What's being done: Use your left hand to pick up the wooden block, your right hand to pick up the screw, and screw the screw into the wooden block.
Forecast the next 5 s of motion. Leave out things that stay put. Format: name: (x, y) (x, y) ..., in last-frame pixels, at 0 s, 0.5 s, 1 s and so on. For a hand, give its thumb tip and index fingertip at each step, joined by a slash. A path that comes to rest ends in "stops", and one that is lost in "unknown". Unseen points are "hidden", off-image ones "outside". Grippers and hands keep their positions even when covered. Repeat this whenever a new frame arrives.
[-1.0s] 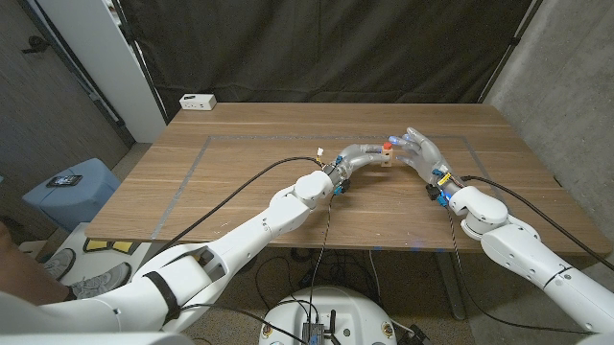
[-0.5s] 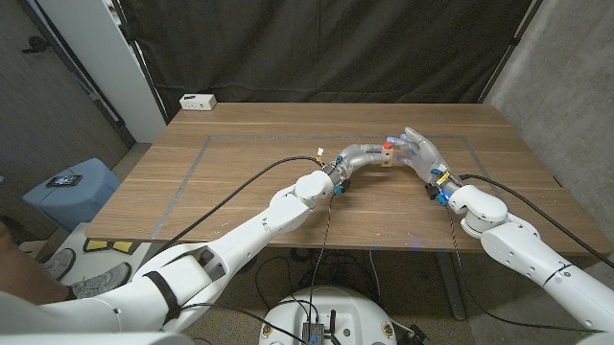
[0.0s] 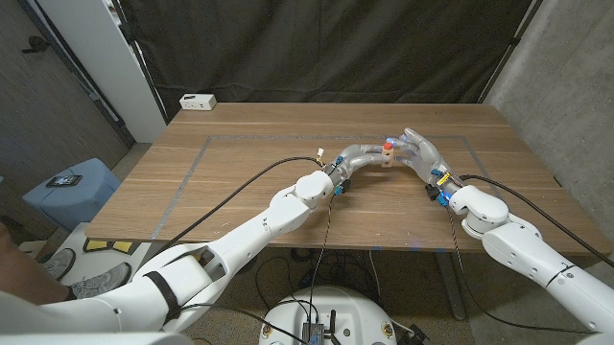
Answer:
wooden block with holes: (387, 158) (387, 159) (386, 160) (385, 159) (385, 159) (384, 158) (384, 158) (382, 157) (379, 155) (376, 153) (373, 150)
orange screw: (388, 147) (388, 148) (388, 150) (388, 151) (387, 150) (386, 149) (386, 149) (384, 147) (381, 146) (378, 144) (375, 142)
left robot hand: (388, 158)/(384, 149) (388, 160)/(385, 151) (388, 161)/(385, 152) (388, 162)/(385, 152) (388, 161)/(385, 151) (387, 160)/(384, 151) (387, 160)/(384, 150) (385, 160)/(382, 149) (382, 158)/(379, 148) (379, 156)/(376, 146) (376, 153)/(373, 144)

